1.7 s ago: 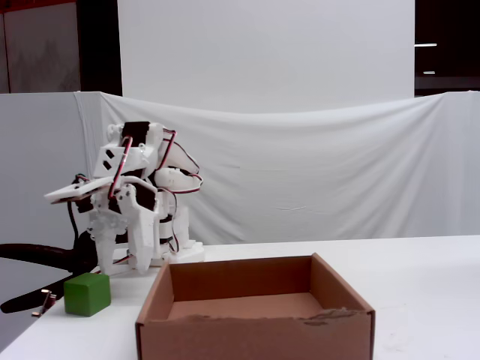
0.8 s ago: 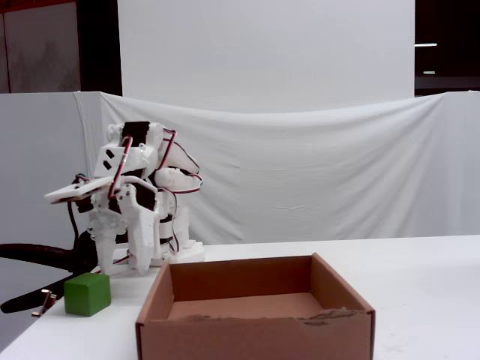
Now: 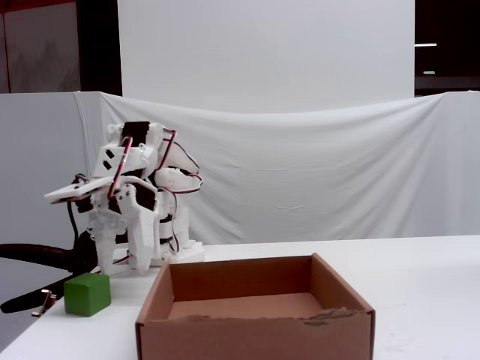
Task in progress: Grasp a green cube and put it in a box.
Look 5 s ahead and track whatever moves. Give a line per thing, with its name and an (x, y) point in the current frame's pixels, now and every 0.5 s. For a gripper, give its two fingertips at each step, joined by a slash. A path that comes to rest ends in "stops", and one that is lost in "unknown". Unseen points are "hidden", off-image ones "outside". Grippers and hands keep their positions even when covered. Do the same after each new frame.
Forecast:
green cube: (87, 294) (87, 294) (87, 294) (87, 294) (87, 294) (87, 294) (88, 294) (90, 295) (90, 295) (88, 284) (100, 253)
gripper: (111, 299)/(124, 300) (103, 279)/(114, 280) (87, 267)/(98, 268) (66, 280)/(75, 285) (61, 302)/(72, 310) (67, 308)/(78, 316) (69, 308)/(76, 313) (72, 312)/(79, 316) (72, 311)/(76, 314) (71, 308)/(74, 309) (72, 269)/(78, 268)

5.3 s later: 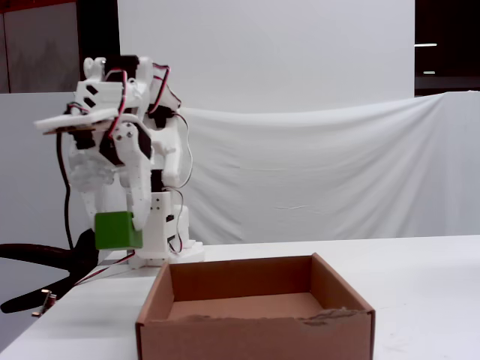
green cube: (119, 230) (189, 251) (229, 276) (222, 292) (216, 294) (211, 295) stops
gripper: (102, 247)/(110, 246) (184, 277)/(194, 275) (235, 293)/(244, 291) (224, 311)/(232, 309) (216, 318)/(225, 316) (181, 287)/(205, 283) (90, 230)/(108, 230) (105, 265)/(117, 266) (105, 296)/(114, 297) (108, 298)/(117, 299) (108, 298)/(117, 299)

